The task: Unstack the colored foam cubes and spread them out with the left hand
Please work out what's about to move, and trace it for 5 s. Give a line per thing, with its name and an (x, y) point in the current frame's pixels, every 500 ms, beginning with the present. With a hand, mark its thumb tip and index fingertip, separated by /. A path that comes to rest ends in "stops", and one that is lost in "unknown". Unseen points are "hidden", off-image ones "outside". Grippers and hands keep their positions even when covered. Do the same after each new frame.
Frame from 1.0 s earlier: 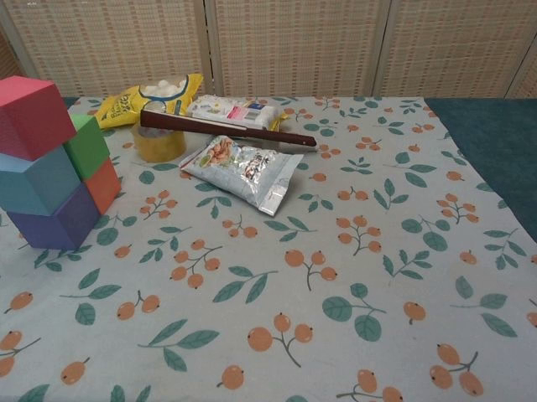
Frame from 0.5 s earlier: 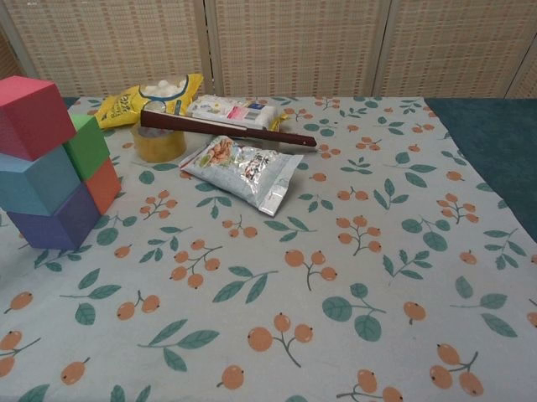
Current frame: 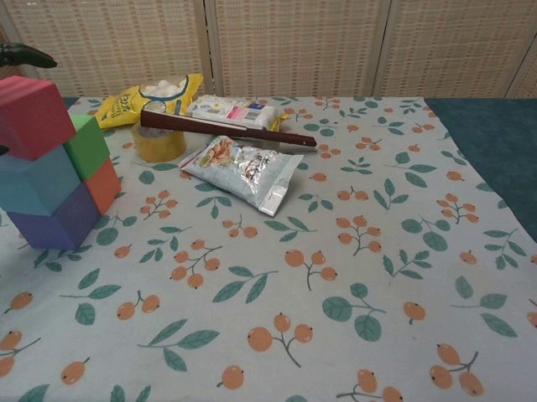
red foam cube: (31, 117) (31, 117) (30, 115) (45, 99) (157, 145) (231, 235) (248, 254) stops
light blue foam cube: (34, 177) (34, 177) (34, 177) (34, 177) (34, 177) (34, 177) (34, 177) (34, 177) (34, 177) (123, 200) (140, 217)
purple foam cube: (54, 214) (54, 214) (54, 214) (54, 214) (54, 214) (54, 214) (54, 214) (54, 214) (54, 214) (84, 213) (96, 217)
five-fingered robot hand: (8, 150)/(56, 64) (15, 152)/(70, 82) (20, 142)/(67, 87) (43, 124)/(86, 70) (156, 171)/(204, 115) (227, 262)/(284, 200) (215, 249)/(280, 167) (13, 110)/(30, 55) outside (51, 215)/(91, 139) (112, 243)/(160, 175)

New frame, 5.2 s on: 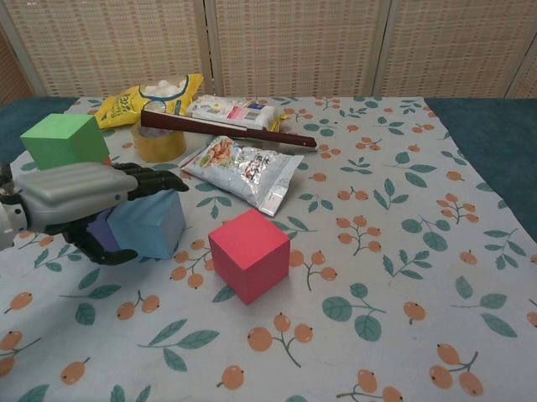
light blue foam cube: (147, 224) (150, 220) (155, 216) (123, 245) (81, 295) (91, 293) stops
green foam cube: (67, 147) (65, 147) (64, 147) (64, 147) (64, 147) (64, 147) (64, 147) (64, 147) (86, 132) (155, 157) (168, 174)
five-fingered robot hand: (136, 255)/(187, 189) (140, 249)/(185, 190) (146, 237)/(187, 181) (111, 271)/(163, 204) (44, 320)/(112, 238) (14, 209)/(63, 130) (28, 155)/(65, 86) (62, 171)/(103, 111) (97, 149)/(116, 122) (165, 173)/(179, 154) (181, 190)/(210, 143)

